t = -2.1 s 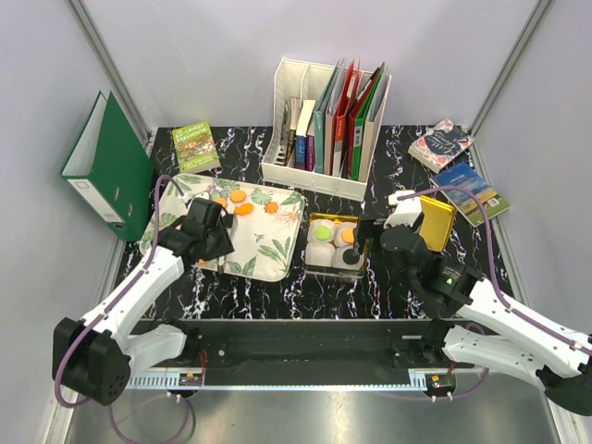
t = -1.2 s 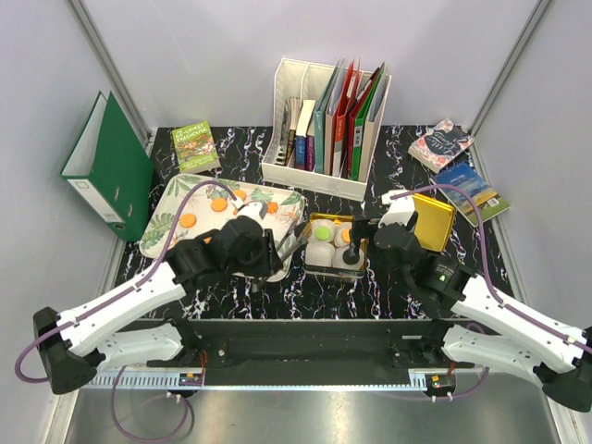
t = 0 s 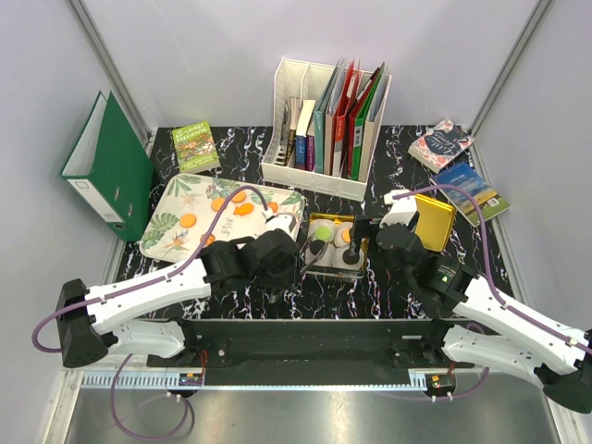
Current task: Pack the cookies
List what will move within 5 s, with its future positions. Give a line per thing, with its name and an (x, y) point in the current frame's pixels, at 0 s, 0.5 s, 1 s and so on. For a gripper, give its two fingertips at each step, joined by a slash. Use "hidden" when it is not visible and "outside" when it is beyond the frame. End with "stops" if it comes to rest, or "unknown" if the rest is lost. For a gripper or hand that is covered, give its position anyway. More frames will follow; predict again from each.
metal tongs: (296, 270) (293, 265) (225, 230) (228, 240) stops
robot's left gripper: (288, 276)/(300, 278) (287, 272)/(297, 274) (228, 243)/(236, 241) (230, 252)/(238, 250) (228, 249)/(237, 246) (223, 248)/(241, 242) (222, 253)/(240, 247) (221, 243)/(253, 236) (243, 239)/(277, 240) (253, 247)/(286, 249) (252, 254)/(285, 254)
robot's right gripper: (351, 230)/(386, 227) (351, 230)/(386, 227) (351, 230)/(386, 227) (347, 230)/(381, 227) (346, 231)/(380, 228) (346, 232)/(379, 228) (346, 232)/(379, 228) (345, 233)/(379, 229) (386, 223)/(420, 230) (405, 231)/(420, 241) (401, 238)/(412, 246)

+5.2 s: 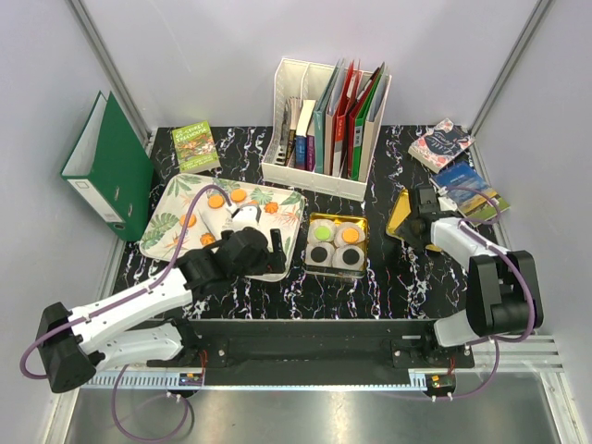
square tin lid with gold inside: (419, 220) (413, 214) (403, 214) (394, 219) (394, 219) (393, 219) (393, 218) (401, 218) (395, 201) (367, 173) (347, 169)
robot's left gripper: (252, 257)/(284, 257) (252, 258)/(284, 257) (253, 260)/(285, 259) (254, 261)/(286, 260) (256, 262)/(288, 261) (256, 262)/(288, 261) (257, 262)/(288, 261) (257, 262)/(289, 262) (259, 260)/(291, 261) (260, 254)/(291, 253) (256, 245)/(283, 245)
robot's right gripper: (402, 235)/(412, 244) (405, 232)/(413, 241) (409, 237)/(411, 239) (420, 231)/(420, 231) (414, 240)/(423, 248) (410, 238)/(417, 244) (413, 239)/(413, 239) (428, 233)/(428, 233) (435, 225)/(435, 225) (394, 194)/(394, 194) (365, 194)/(365, 194)

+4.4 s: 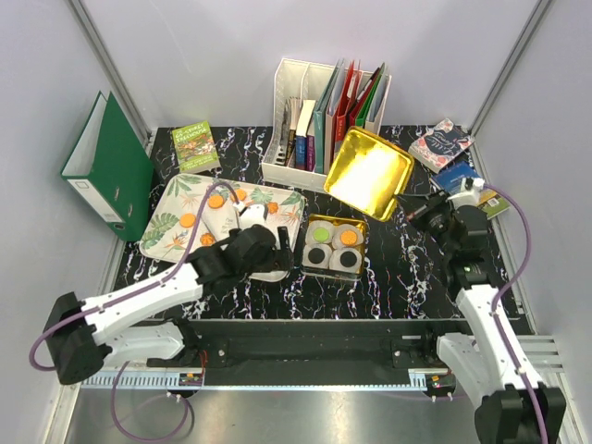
square tin lid with gold inside: (369, 173) (350, 170) (344, 178) (348, 199) (374, 195) (336, 204) (328, 212) (327, 214) (325, 217) stops
robot's left gripper: (260, 255)/(291, 254) (256, 246)/(283, 245) (257, 239)/(284, 242) (241, 231)/(271, 233) (243, 231)/(273, 233) (258, 227)/(287, 233) (263, 222)/(294, 228) (269, 217)/(291, 214) (251, 213)/(278, 218) (251, 213)/(282, 226) (251, 215)/(279, 240)
robot's right gripper: (398, 196)/(398, 196) (366, 193)/(366, 193) (357, 197)/(357, 197) (384, 201)/(384, 201) (409, 200)/(409, 200) (372, 205)/(372, 205) (362, 214)/(362, 214) (364, 213)/(364, 213) (361, 219)/(361, 219) (354, 228)/(354, 228) (354, 225)/(354, 225)

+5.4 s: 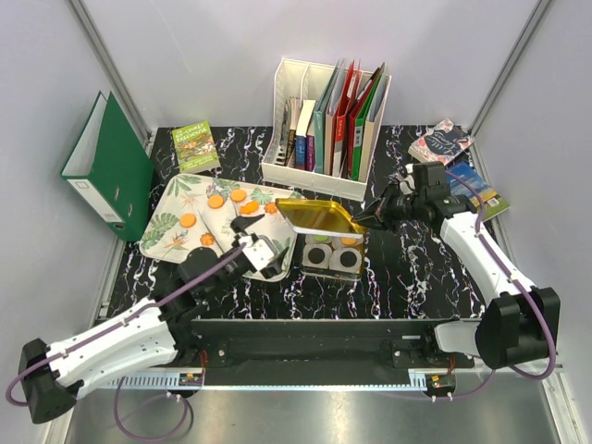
square tin lid with gold inside: (320, 217) (325, 235) (327, 234) (325, 229) (324, 229) (324, 230) (324, 231) (319, 235) (313, 235) (313, 233) (323, 215)
robot's left gripper: (265, 216)/(288, 246) (269, 211)/(289, 241) (284, 225)/(298, 257) (291, 232)/(302, 266) (300, 233)/(308, 262) (299, 235)/(305, 250) (300, 238)/(304, 247) (300, 240)/(303, 247) (300, 241)/(302, 247) (300, 239)/(302, 244) (311, 216)/(314, 221)
robot's right gripper: (353, 221)/(353, 221) (358, 231)/(358, 231) (360, 226)/(360, 226) (358, 224)/(358, 224) (357, 225)/(357, 225) (357, 224)/(357, 224) (358, 224)/(358, 224) (356, 222)/(359, 225) (359, 219)/(364, 223) (375, 207)/(382, 211) (392, 213)/(392, 213)

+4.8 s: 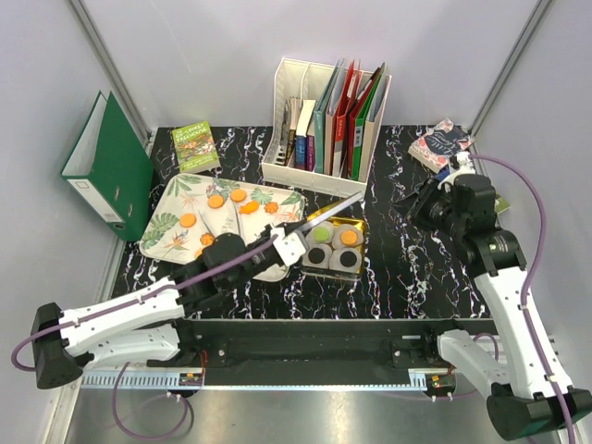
square tin lid with gold inside: (323, 215) (324, 217) (329, 233) (346, 234) (349, 228) (330, 220) (314, 228) (309, 235) (310, 221) (309, 229) (307, 238)
robot's left gripper: (308, 222)/(311, 227) (326, 206)/(329, 209) (333, 212)/(335, 213) (338, 206)/(339, 206) (335, 200)/(335, 200) (315, 195)/(315, 194) (300, 200)/(300, 199) (300, 208)/(300, 207) (298, 194)/(299, 192) (291, 203)/(291, 201) (290, 214)/(290, 213)
robot's right gripper: (393, 205)/(397, 207) (395, 216)/(395, 216) (404, 220)/(404, 220) (401, 229)/(401, 229) (401, 231)/(401, 231) (400, 232)/(400, 232) (394, 237)/(394, 237) (392, 239)/(392, 239) (389, 241)/(389, 241) (376, 243)/(380, 246) (375, 242)/(378, 243)

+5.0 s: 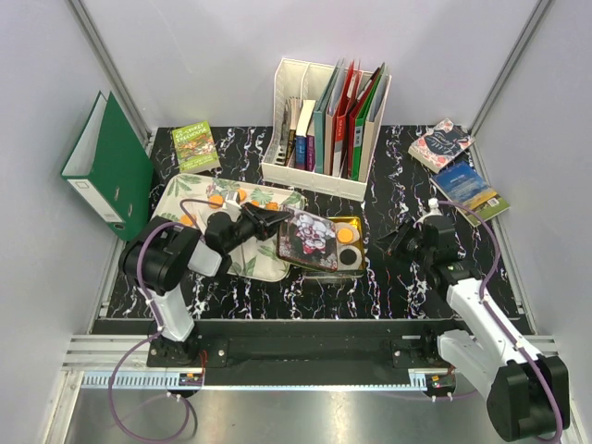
square tin lid with gold inside: (307, 239) (310, 239) (312, 235) (313, 234) (313, 233) (315, 230) (317, 218) (321, 222) (322, 222) (316, 220) (315, 220)
robot's left gripper: (290, 214)/(290, 213) (293, 214)/(293, 212) (297, 208)/(297, 206) (297, 208)/(297, 206) (298, 208)/(298, 206) (298, 207)/(298, 205) (302, 193)/(302, 191) (305, 197)/(305, 195) (305, 206)/(305, 199) (299, 204)/(299, 197) (298, 204)/(300, 200)
robot's right gripper: (375, 242)/(377, 243) (374, 243)/(376, 244) (371, 244)/(374, 246) (363, 234)/(371, 239) (360, 237)/(363, 239) stops

